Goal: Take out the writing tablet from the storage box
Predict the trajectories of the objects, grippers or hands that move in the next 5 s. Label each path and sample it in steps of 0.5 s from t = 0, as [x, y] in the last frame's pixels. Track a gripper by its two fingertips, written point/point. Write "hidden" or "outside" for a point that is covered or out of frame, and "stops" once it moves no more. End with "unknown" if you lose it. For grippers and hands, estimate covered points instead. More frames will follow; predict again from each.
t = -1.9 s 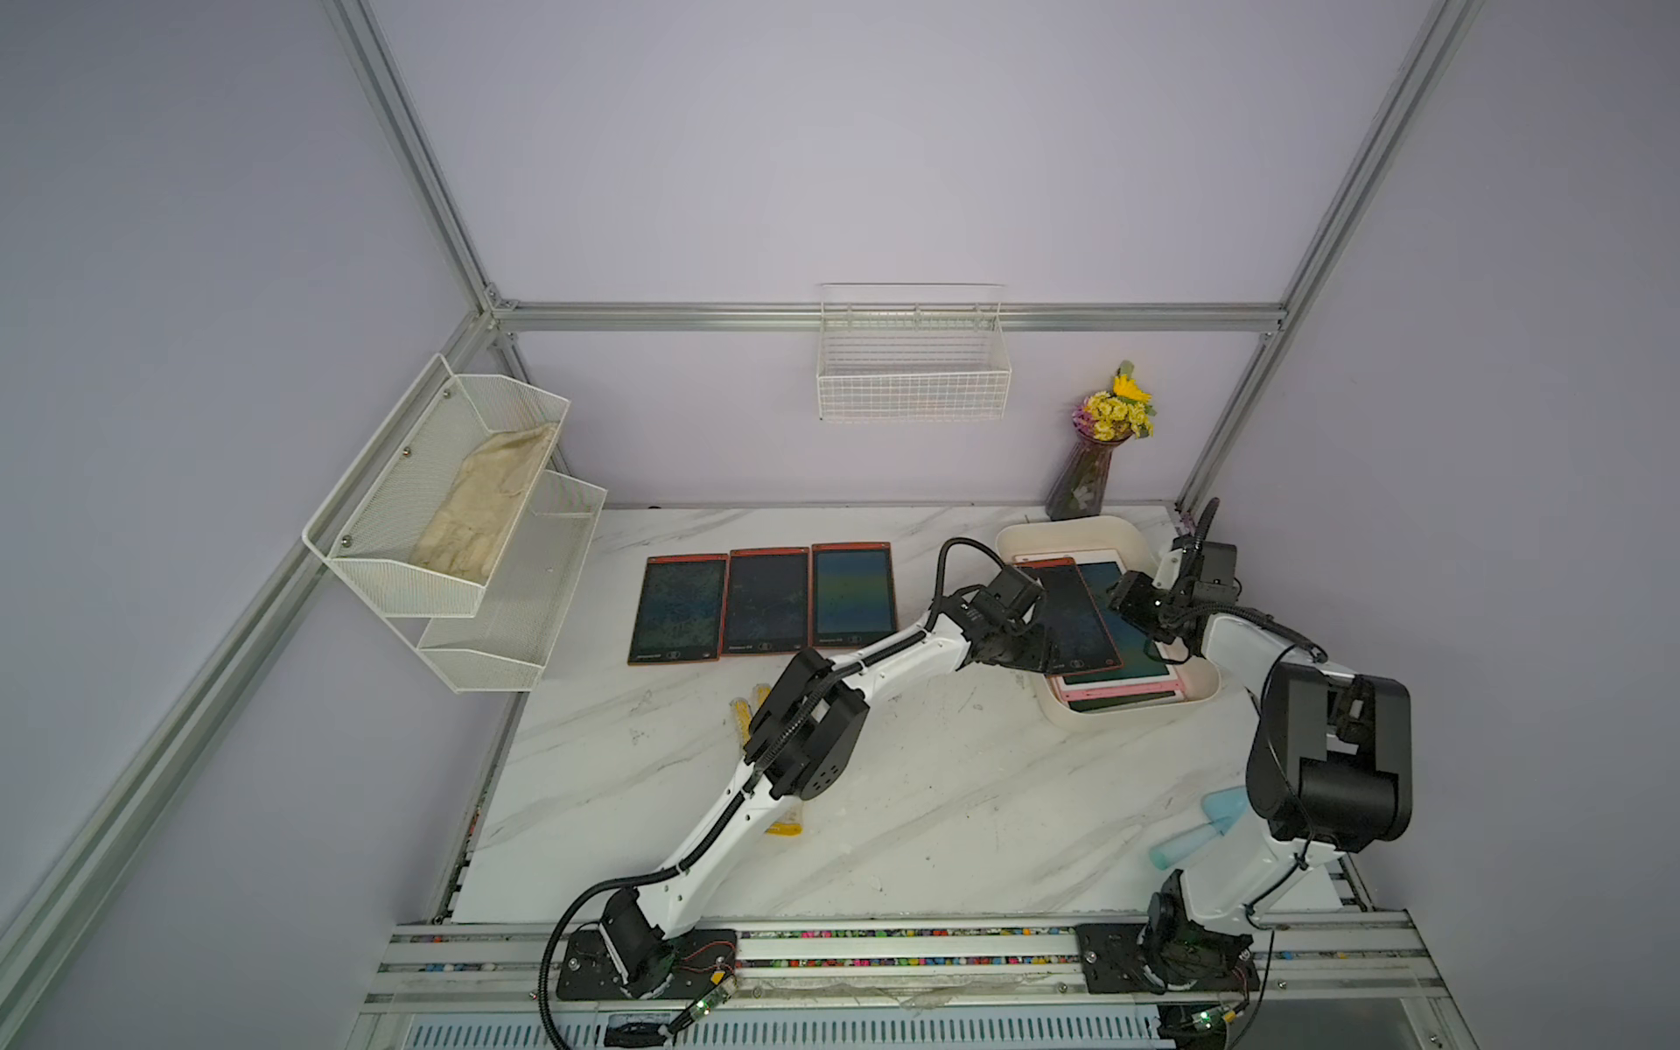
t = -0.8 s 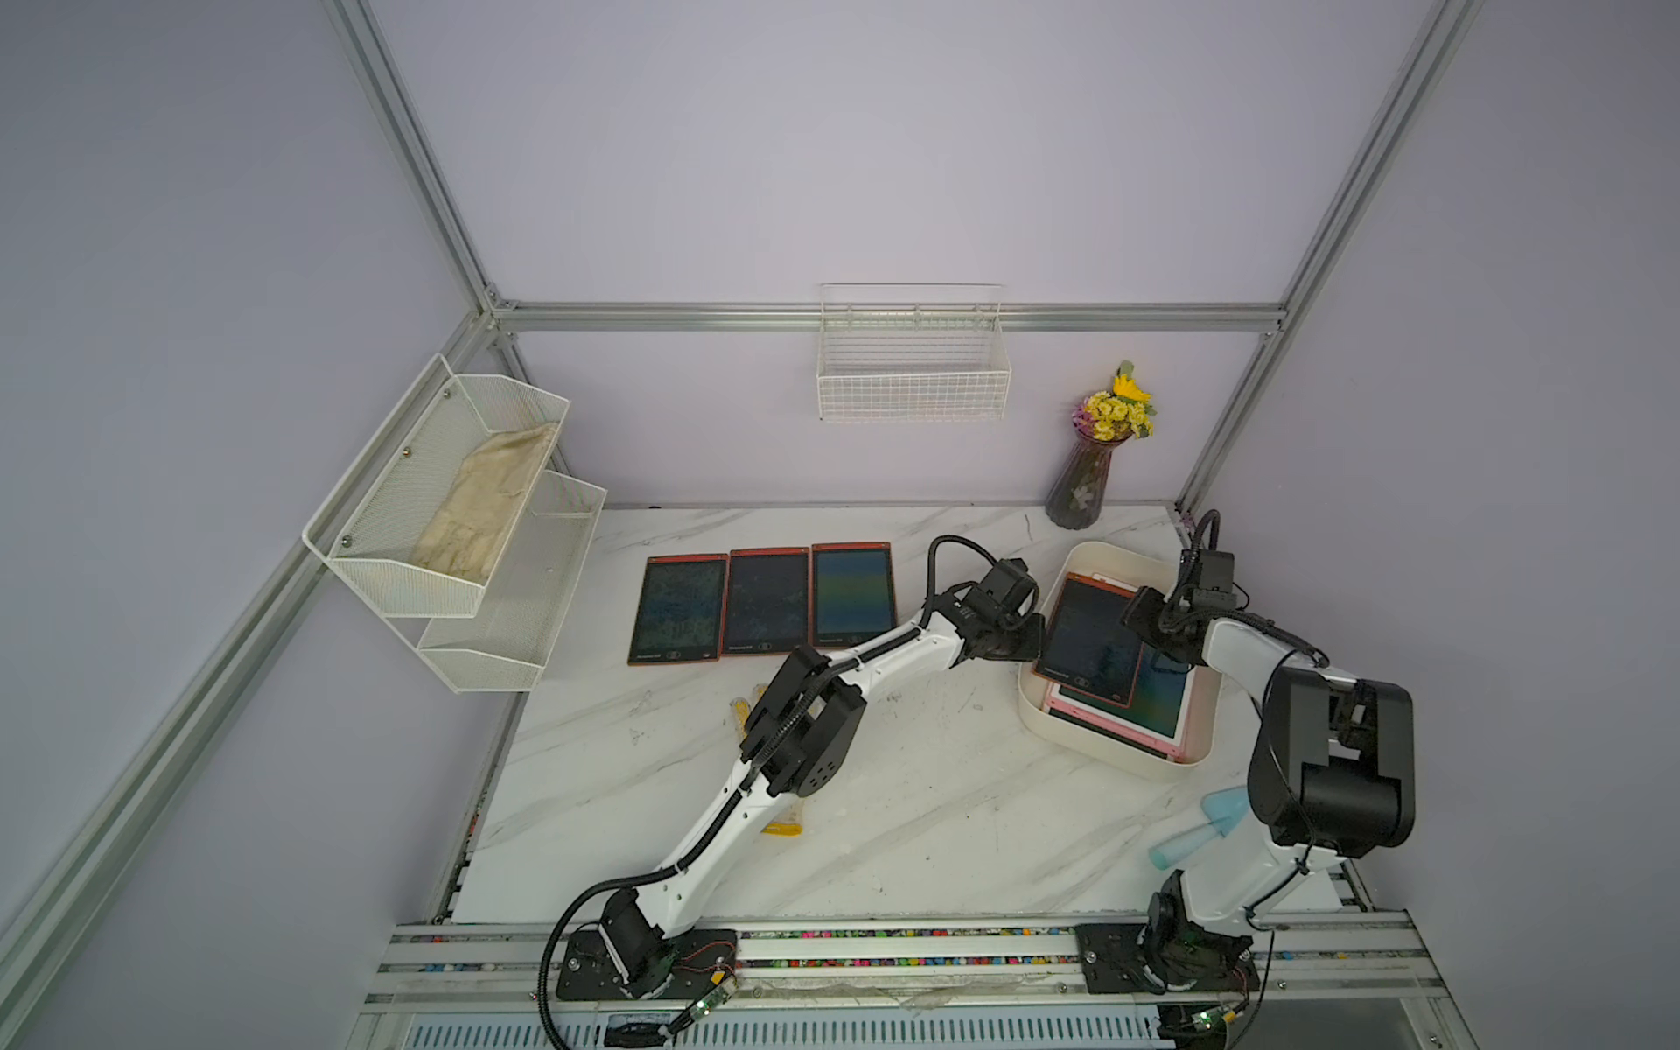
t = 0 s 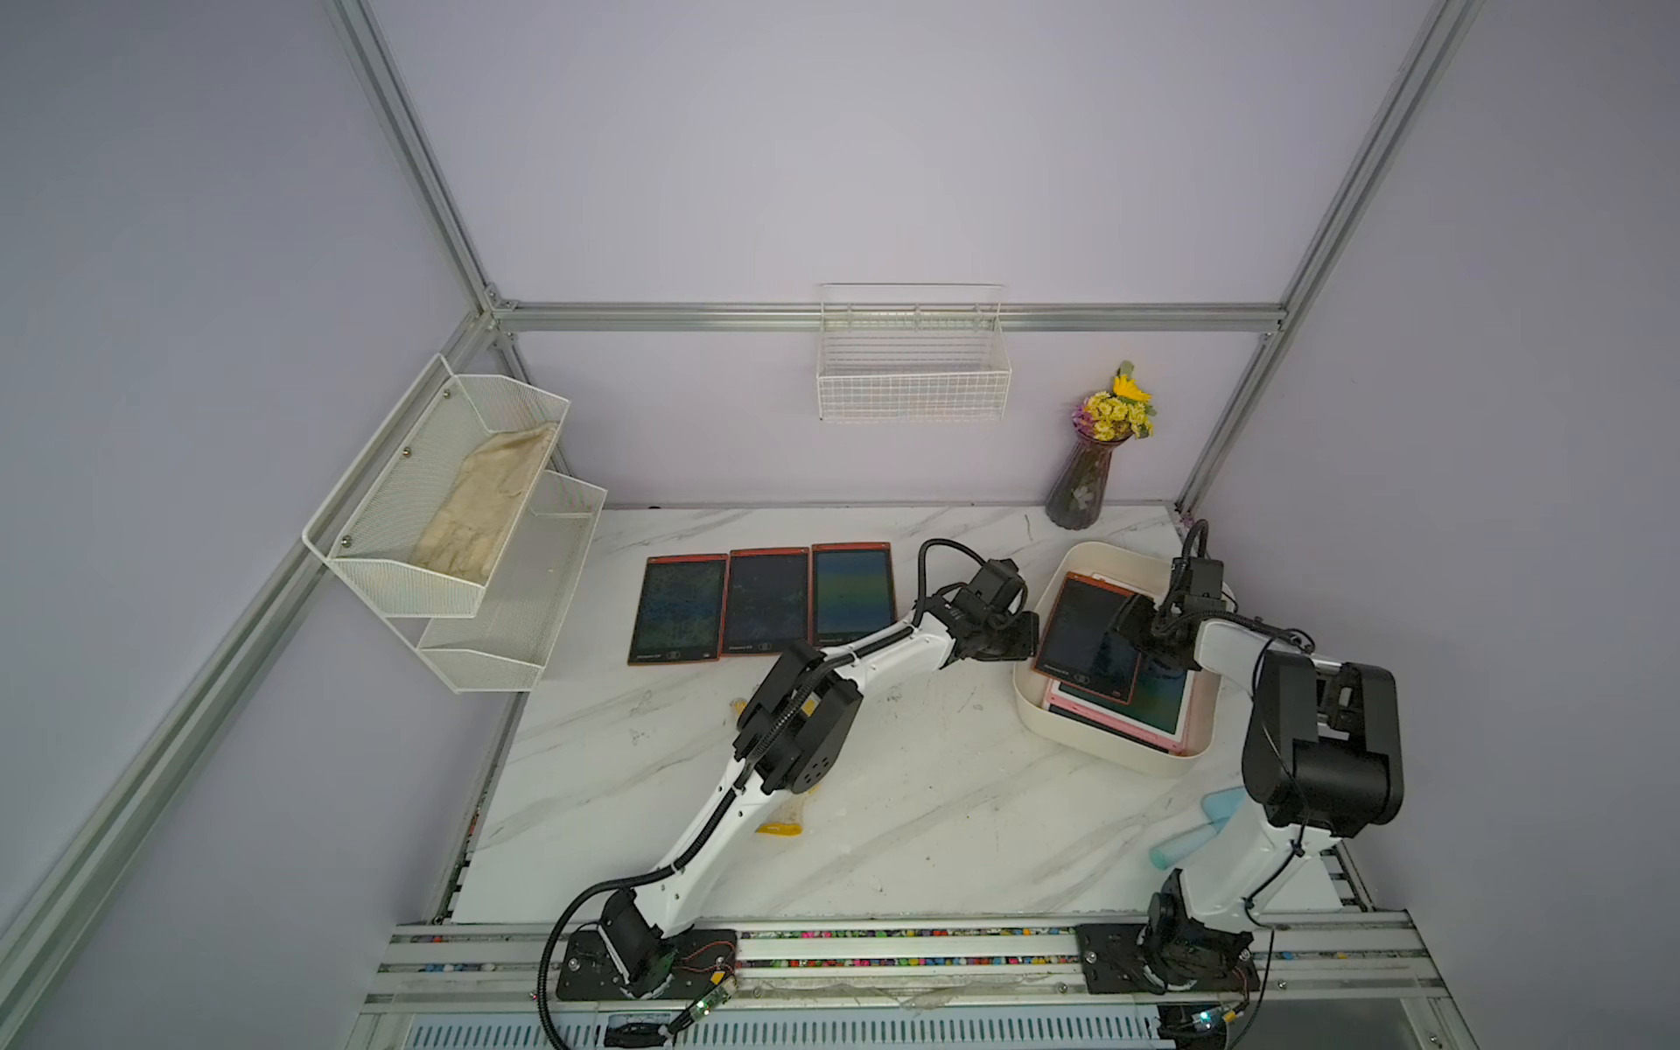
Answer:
red writing tablet: [1095, 635] [1074, 629] [1068, 626] [1078, 627] [1089, 614] [1126, 606] [1131, 601] [1142, 588] [1152, 572] [1037, 530] [984, 543]
cream storage box: [1121, 651] [1112, 639] [1109, 636] [1116, 642] [1131, 648] [1163, 651] stops
robot's left gripper: [1036, 645]/[1037, 645] [1025, 639]/[1026, 638] [1029, 642]/[1030, 641] [1032, 642]/[1036, 642] [1044, 652]/[1063, 649] [1073, 670]/[1093, 667] [1074, 666]/[1099, 665] [1063, 645]/[1091, 646] [1012, 611]/[1042, 613] [917, 615]/[952, 615] [832, 622]/[872, 619]
robot's right gripper: [1114, 620]/[1146, 641] [1095, 607]/[1121, 627] [1074, 605]/[1089, 619] [1095, 609]/[1100, 613] [1110, 595]/[1111, 596] [1143, 585]/[1144, 587] [1150, 580]/[1152, 582] [1161, 568]/[1163, 569] [1173, 550]/[1175, 552] [1056, 506]/[1057, 507] [994, 520]/[996, 521]

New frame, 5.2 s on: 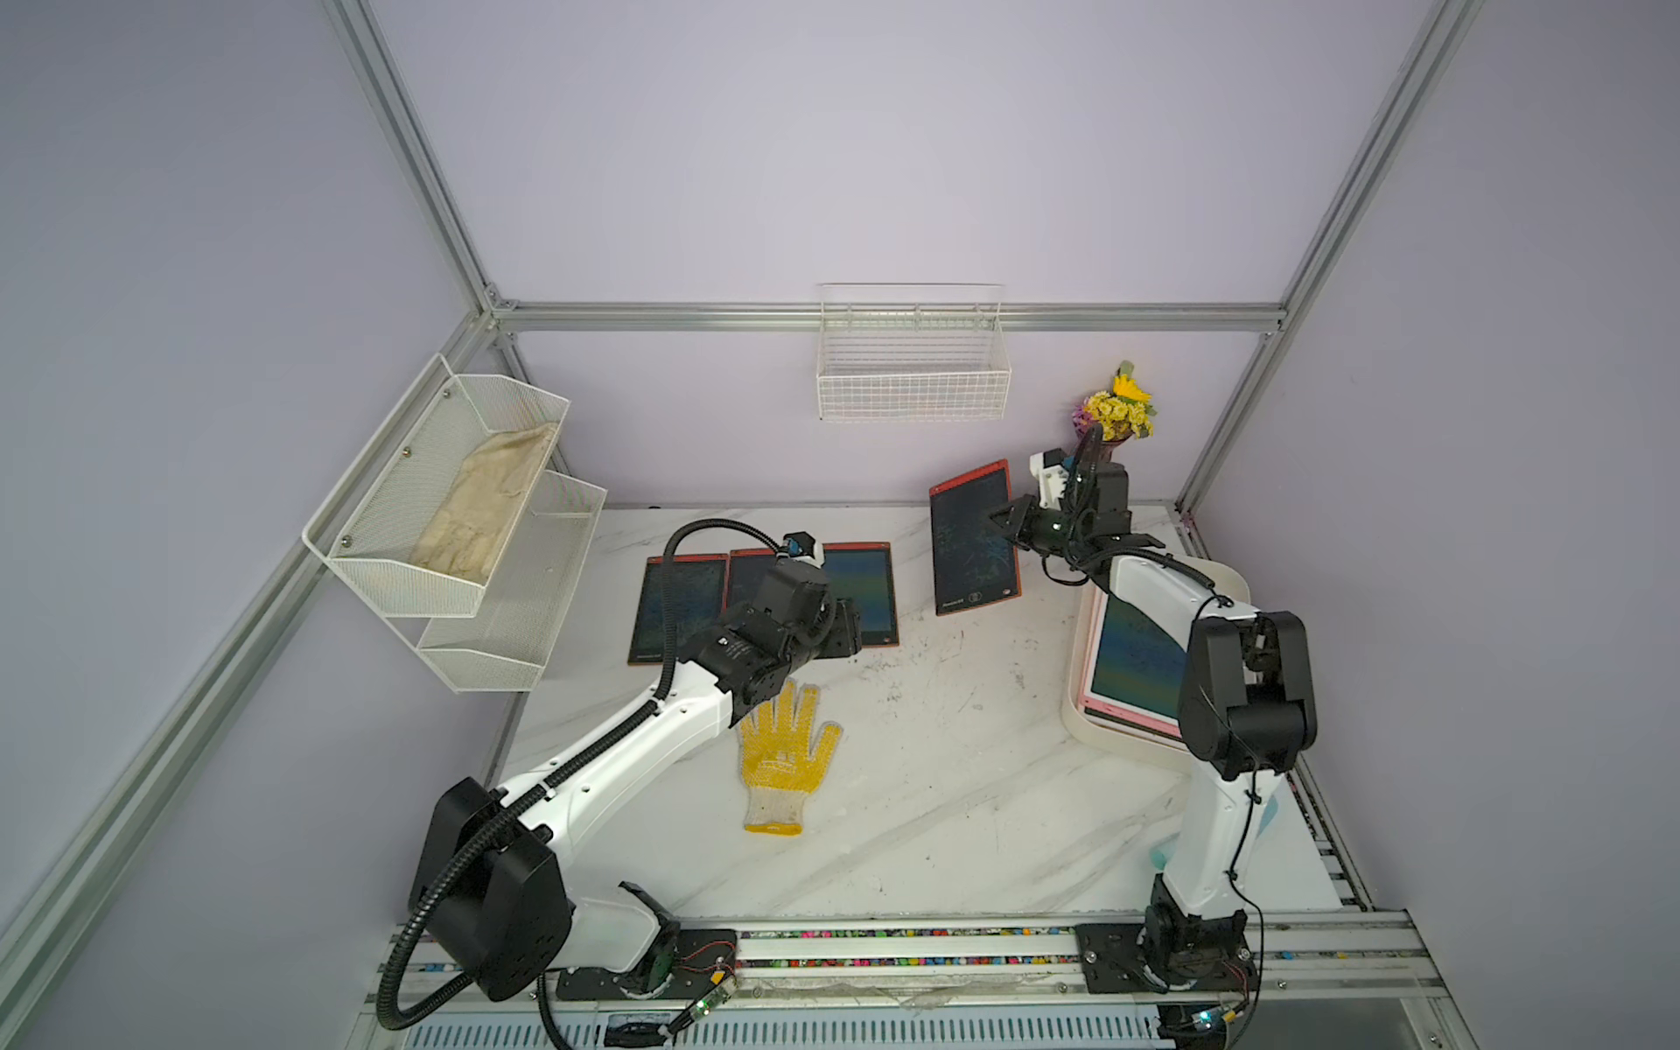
red writing tablet: [974, 538] [958, 554] [953, 568] [947, 576] [941, 579] stops
robot's left gripper: [819, 617]/[860, 614] [815, 620]/[856, 617] [816, 622]/[857, 618] [819, 627]/[860, 622] [823, 640]/[864, 636] [833, 653]/[873, 648] [836, 655]/[877, 650] [838, 656]/[880, 650] [865, 645]/[908, 641] [963, 639]/[1008, 644] [1017, 659]/[1062, 669]
robot's right gripper: [982, 515]/[984, 516] [964, 531]/[965, 532] [958, 549]/[959, 550] [954, 552]/[955, 553] [947, 557]/[948, 559] [945, 560]/[954, 568] [950, 563]/[962, 572] [964, 565]/[980, 575] [999, 526]/[1017, 536] [1122, 550]/[1146, 567] [1165, 603]/[1190, 623]

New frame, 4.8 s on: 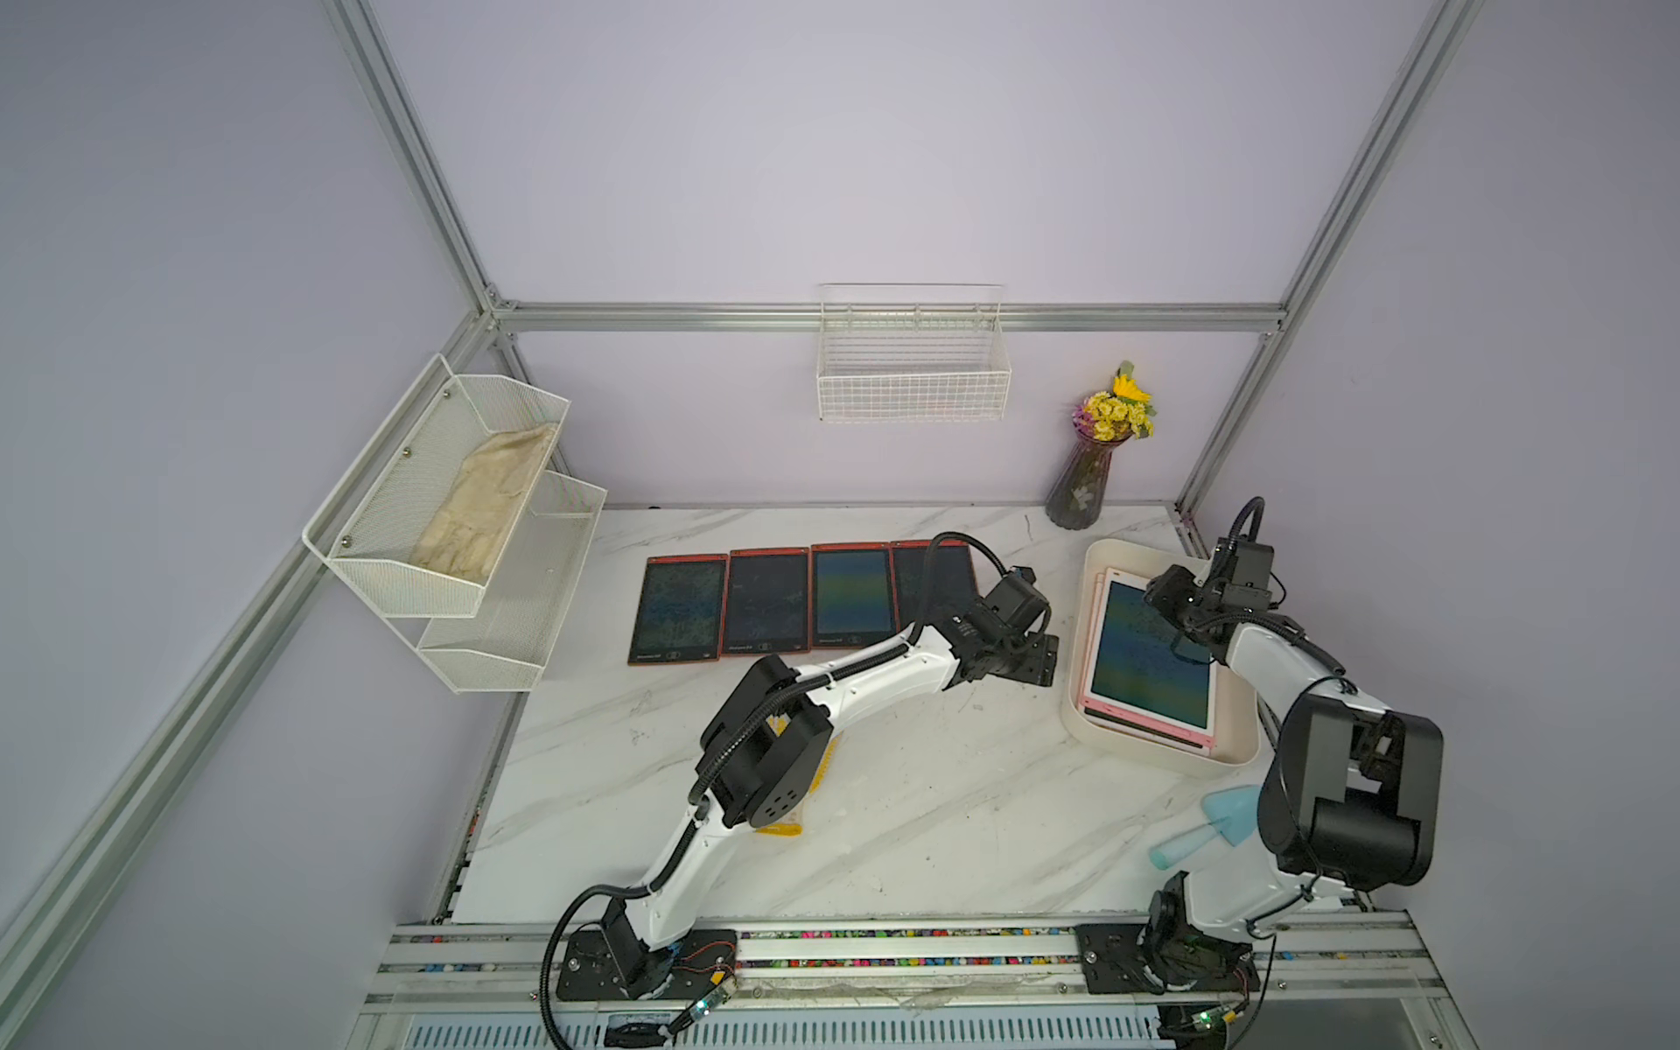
white and pink writing tablet: [1152, 654] [1152, 654] [1152, 654] [1152, 654] [1145, 651] [1145, 651] [1145, 651] [1137, 650] [1118, 649] [1109, 642] [1108, 632]
cream storage box: [1163, 651] [1163, 651] [1163, 651] [1163, 651] [1163, 651] [1163, 651] [1163, 651] [1156, 648] [1140, 641] stops
white and pink writing tablet: [1150, 664] [1150, 664] [1150, 664] [1150, 664] [1150, 664] [1150, 664] [1150, 664] [1142, 662] [1123, 656] [1114, 651] [1111, 647]
robot's left gripper: [1009, 650]/[1054, 660] [1026, 655]/[1072, 664] [1038, 668]/[1082, 677] stops
robot's right gripper: [1153, 583]/[1179, 603] [1177, 619]/[1202, 640] [1186, 635]/[1212, 658] [1190, 641]/[1224, 669] [1178, 643]/[1210, 669] [1188, 625]/[1225, 655] [1175, 646]/[1209, 675] [1169, 645]/[1199, 670] [1150, 640]/[1174, 661] [1150, 629]/[1171, 648] [1151, 617]/[1169, 633]

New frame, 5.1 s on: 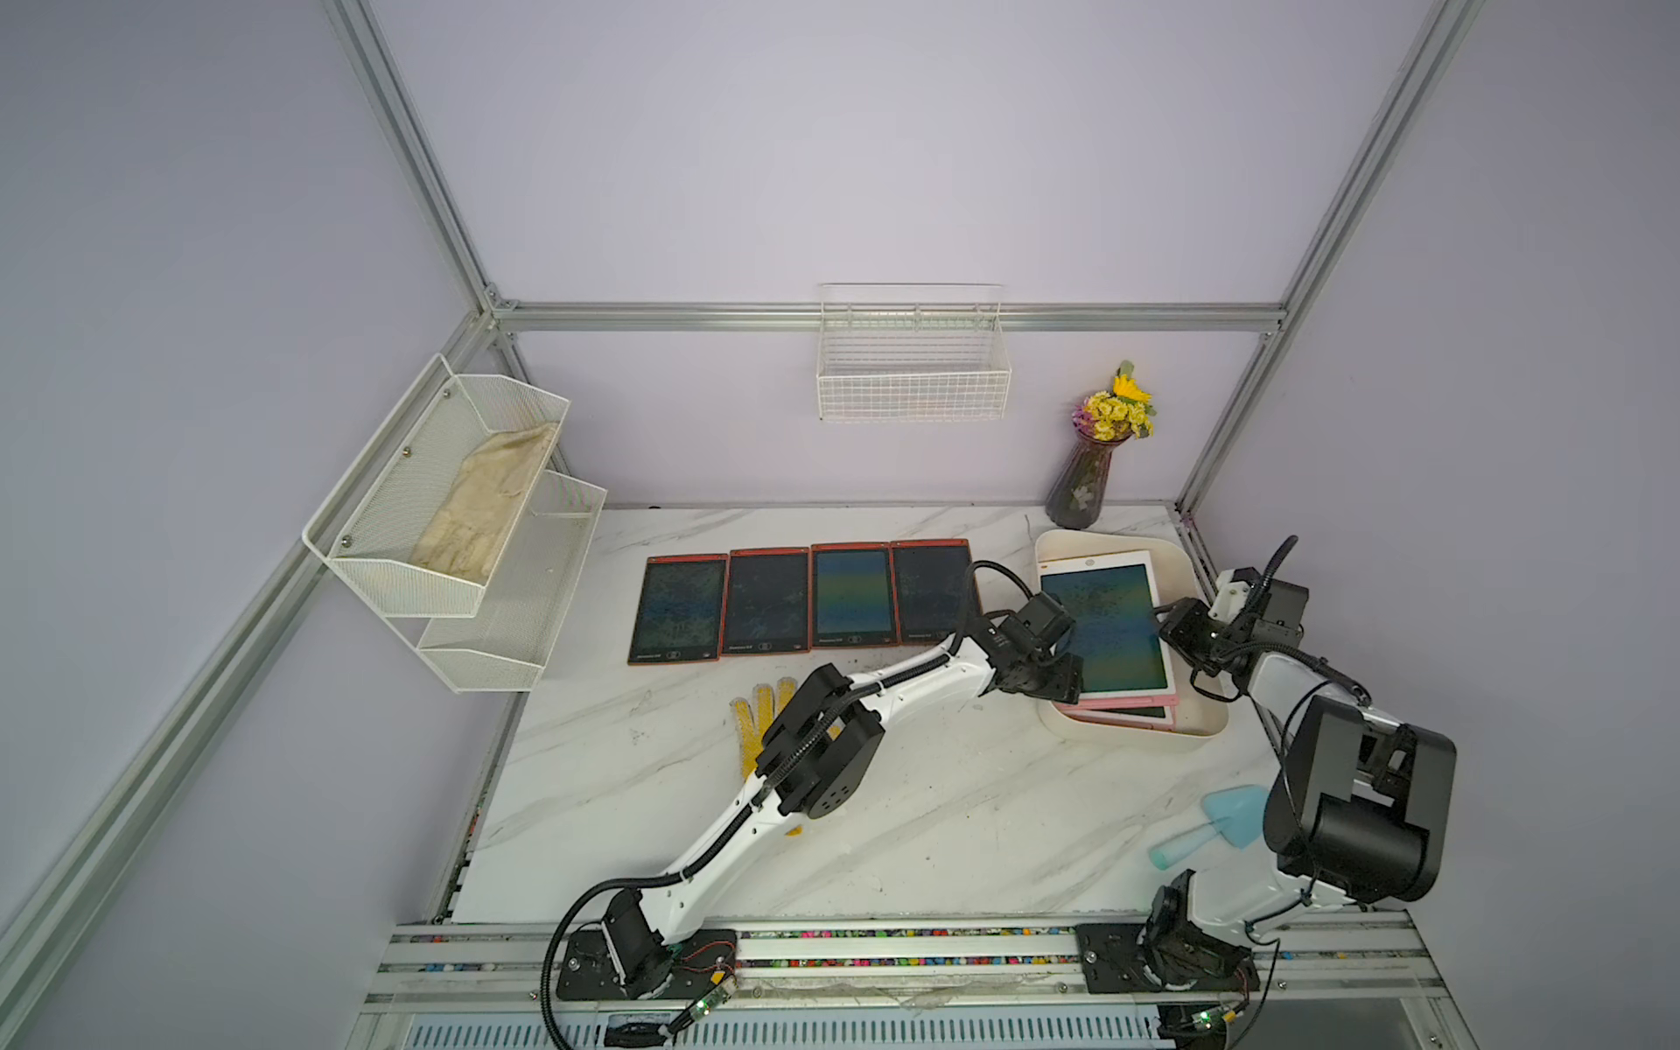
white and pink writing tablet: [1108, 630] [1105, 625] [1102, 619] [1101, 618] [1101, 617] [1104, 614] [1130, 583] [1159, 555] [1160, 547] [1151, 543] [1106, 539]
robot's left gripper: [1042, 681]/[1085, 688] [1042, 682]/[1084, 689] [1041, 678]/[1083, 684] [1046, 666]/[1087, 671] [1050, 652]/[1091, 657] [1052, 651]/[1092, 654] [1054, 654]/[1094, 658] [1055, 649]/[1095, 652] [1052, 684]/[1091, 688] [1052, 653]/[1094, 659] [1022, 655]/[1064, 661]
robot's right gripper: [1151, 613]/[1168, 628] [1149, 608]/[1162, 620] [1152, 608]/[1159, 614] [1143, 605]/[1148, 610] [1136, 610]/[1141, 616] [1137, 609]/[1139, 611] [1164, 575]/[1165, 577] [1202, 546]/[1204, 548] [1204, 542]/[1206, 544] [1202, 536]/[1204, 538] [1143, 530]/[1145, 532]

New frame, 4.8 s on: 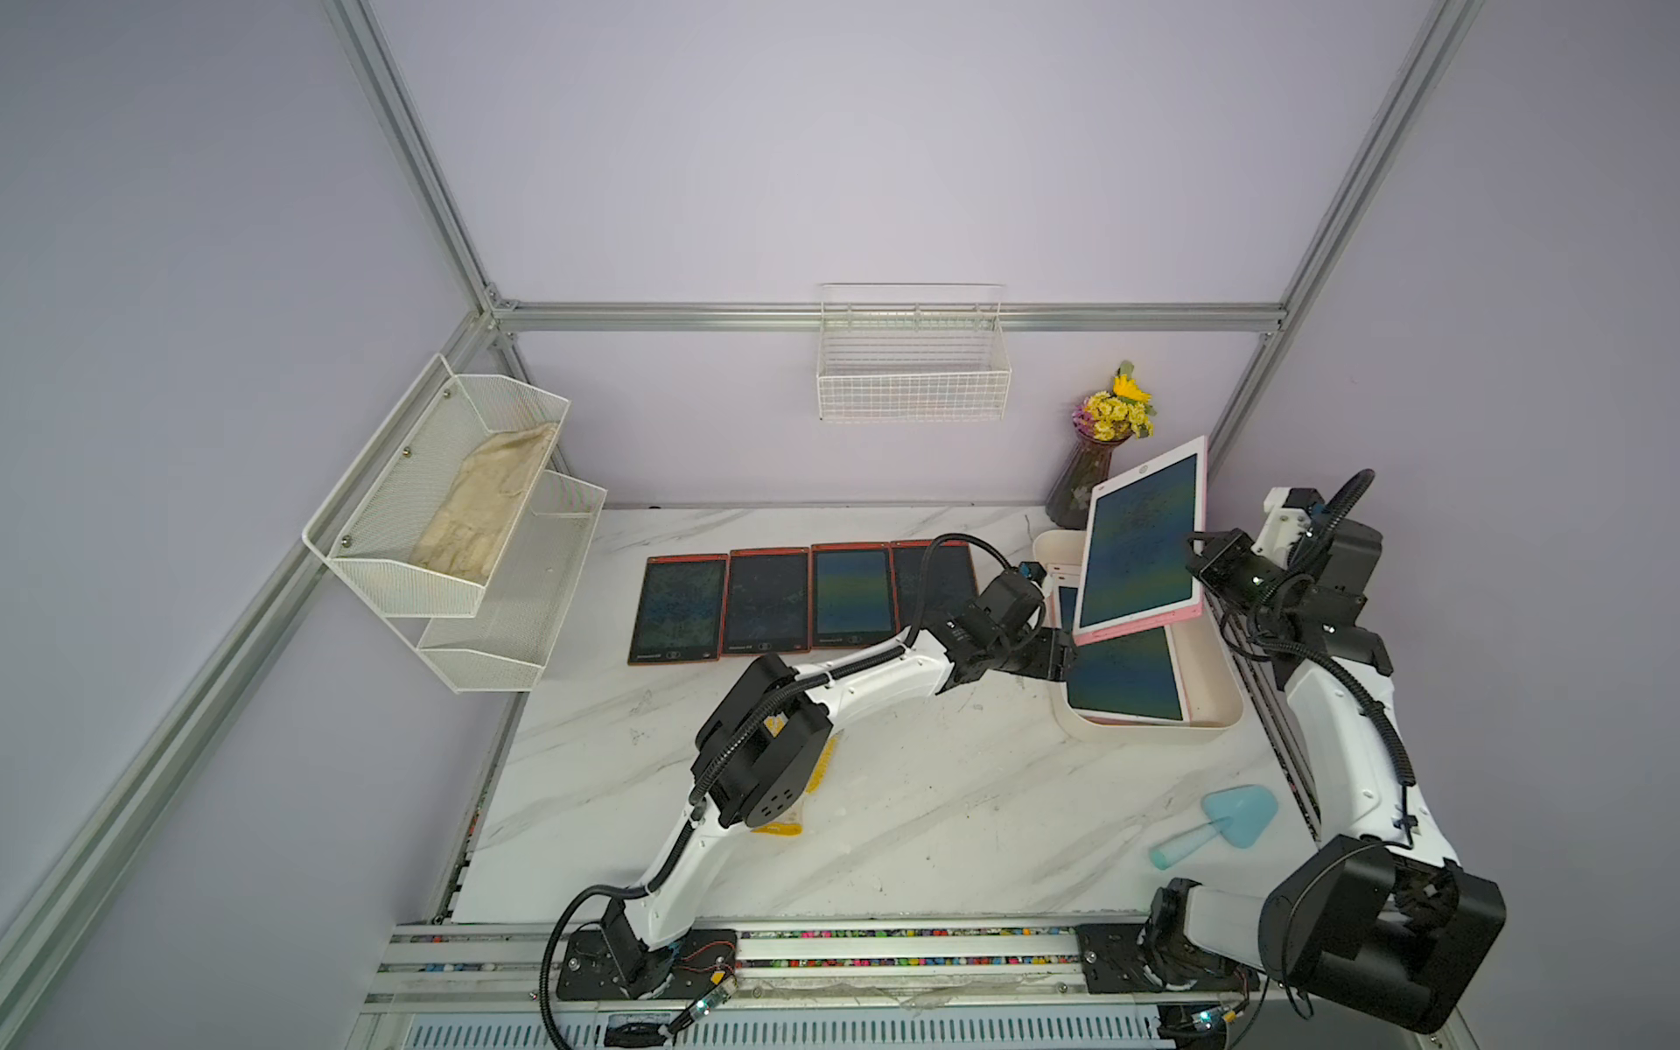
white and pink writing tablet: [1142, 543] [1053, 533] [990, 577] [944, 608] [924, 619] [904, 636] [872, 665] [848, 675] [829, 681] [804, 681] [796, 699]
yellow work glove: [782, 761] [782, 761] [782, 761] [782, 761] [781, 761] [757, 763] [709, 774] [669, 790] [667, 788] [667, 790] [654, 792]
robot's left gripper: [1038, 649]/[1080, 656] [988, 655]/[1031, 661] [881, 703]/[927, 706] [801, 725]/[848, 720] [793, 757]/[838, 749] [754, 764]/[796, 744] [695, 785]/[733, 751] [667, 804]/[699, 757] [664, 802]/[693, 753] [662, 792]/[692, 744] [648, 801]/[677, 750]
robot's right gripper: [1185, 536]/[1187, 538] [1093, 527]/[1094, 529] [1010, 572]/[1012, 574] [976, 591]/[979, 592] [958, 598]/[960, 599] [933, 620]/[936, 621] [902, 646]/[904, 647] [876, 650]/[878, 650] [856, 653]/[858, 653] [831, 653]/[833, 653] [825, 671]/[827, 670]

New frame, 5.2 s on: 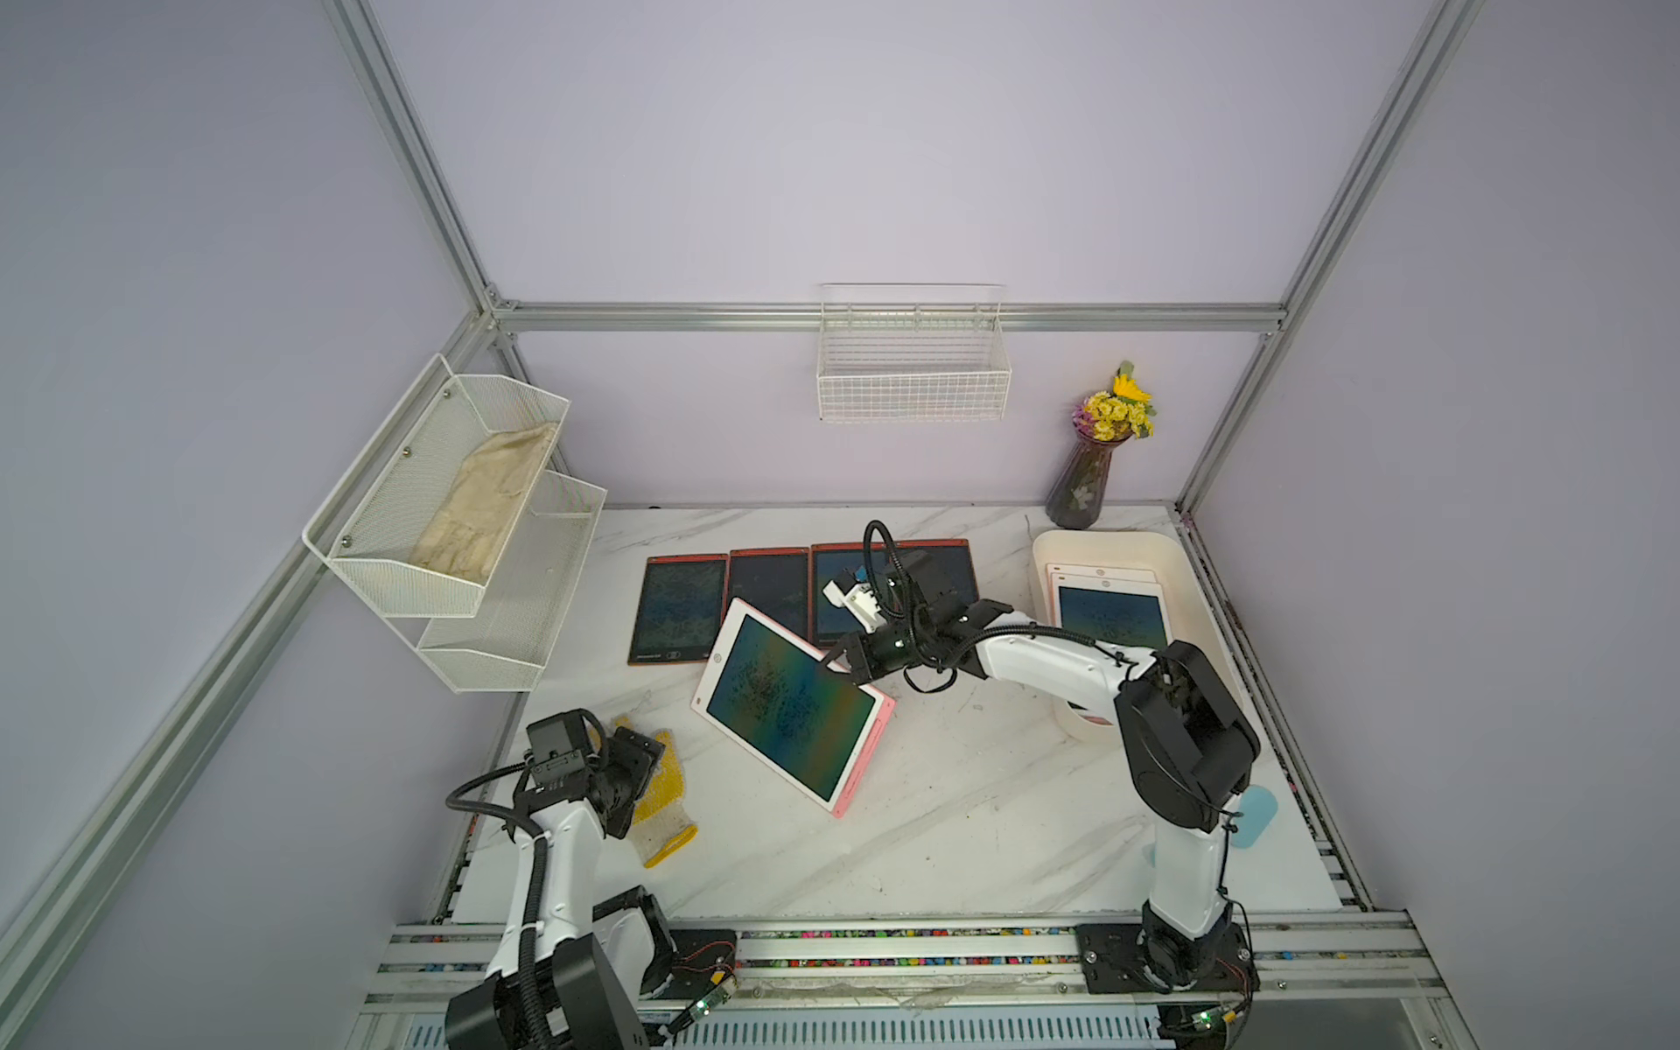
white and pink writing tablet: [793, 706] [773, 704] [754, 708] [726, 723] [703, 746] [692, 751] stops
yellow work glove: [648, 793] [637, 796] [632, 799] [626, 810] [616, 828] stops
robot's left gripper: [631, 802]/[654, 748] [616, 800]/[636, 743] [607, 778]/[630, 722] [613, 770]/[638, 715] [604, 769]/[629, 713] [614, 764]/[637, 709] [617, 760]/[640, 705] [619, 757]/[641, 702] [618, 757]/[641, 702] [642, 752]/[668, 701] [655, 752]/[687, 704]
robot's right gripper: [818, 672]/[820, 671] [799, 666]/[801, 665] [781, 665]/[783, 665] [750, 679]/[752, 678] [723, 703]/[725, 702] [714, 701]/[715, 700] [715, 702]/[720, 699] [718, 700]/[730, 694] [742, 673]/[757, 665] [781, 684]/[797, 681] [785, 745]/[802, 744]

